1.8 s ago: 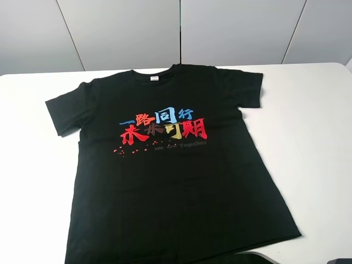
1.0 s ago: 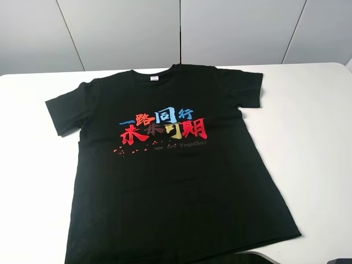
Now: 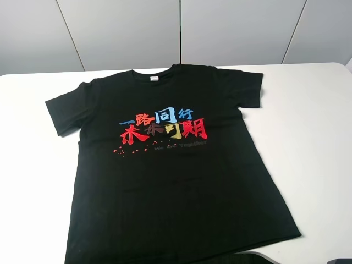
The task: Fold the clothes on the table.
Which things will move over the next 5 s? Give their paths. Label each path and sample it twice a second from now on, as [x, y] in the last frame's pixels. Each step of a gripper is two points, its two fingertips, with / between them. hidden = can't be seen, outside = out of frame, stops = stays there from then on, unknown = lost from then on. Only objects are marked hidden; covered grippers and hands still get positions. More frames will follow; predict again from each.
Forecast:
left gripper: outside outside outside outside [60, 132]/[64, 127] [83, 141]/[87, 135] [84, 142]/[91, 130] [89, 150]/[96, 137] [82, 150]/[89, 138] [79, 151]/[86, 138] [78, 151]/[85, 138]
right gripper: outside outside outside outside [242, 107]/[238, 104] [240, 112]/[235, 107] [238, 124]/[232, 114] [242, 126]/[234, 116] [243, 131]/[236, 120] stops

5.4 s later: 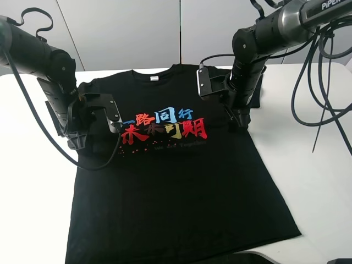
black printed T-shirt: [168, 161] [167, 160] [166, 159] [166, 149] [167, 98] [167, 33] [154, 100] [157, 122] [156, 123] [151, 108] [151, 111]
left gripper: [79, 151]/[85, 138] [82, 148]/[86, 142] [85, 145]/[87, 142] [85, 128]/[87, 125] outside outside [73, 79]/[76, 77] [65, 134]/[68, 131] [61, 126]/[65, 124] [70, 106]/[73, 104] [81, 119]/[84, 117]
right gripper: [243, 132]/[236, 121] [243, 131]/[239, 126] [243, 131]/[241, 128] [241, 115]/[238, 112] outside outside [235, 68]/[233, 65] [243, 120]/[240, 118] [237, 112]/[234, 110] [221, 96]/[219, 94] [210, 106]/[208, 103]

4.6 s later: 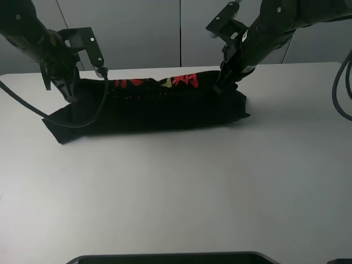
black printed T-shirt: [150, 105] [151, 113] [151, 113] [151, 113] [151, 113] [151, 113] [152, 113] [168, 115] [208, 122] [196, 120] [184, 119]
left gripper: [72, 102]/[75, 101] [83, 122]/[87, 119] [89, 112]/[95, 105] [85, 96]/[91, 89] [76, 83]/[81, 77] [72, 76]/[77, 70] [69, 71]/[74, 65] stops
right gripper: [218, 94]/[216, 91] [210, 108]/[207, 104] [224, 90]/[215, 86] [227, 88]/[217, 82] [222, 106]/[214, 95] [220, 117]/[212, 102] [219, 114]/[212, 103] [227, 115]/[224, 110] [254, 123]/[252, 120] [227, 105]/[225, 102] [201, 88]/[198, 85]

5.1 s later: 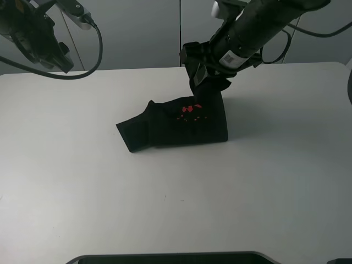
black printed T-shirt: [183, 118] [177, 122] [170, 123] [169, 122] [168, 121] stops
left gripper: [67, 73]/[72, 67] [63, 66]/[69, 59] [63, 65]/[69, 57] [62, 60]/[68, 53] [52, 45]/[60, 38] [40, 28]/[48, 19] outside outside outside outside outside
right gripper: [196, 85]/[194, 82] [175, 109]/[173, 106] [158, 118]/[156, 114] [144, 120]/[124, 117] [135, 124]/[109, 120] [132, 124]/[109, 118] [121, 116]/[95, 113] [122, 79]/[111, 80] outside outside outside

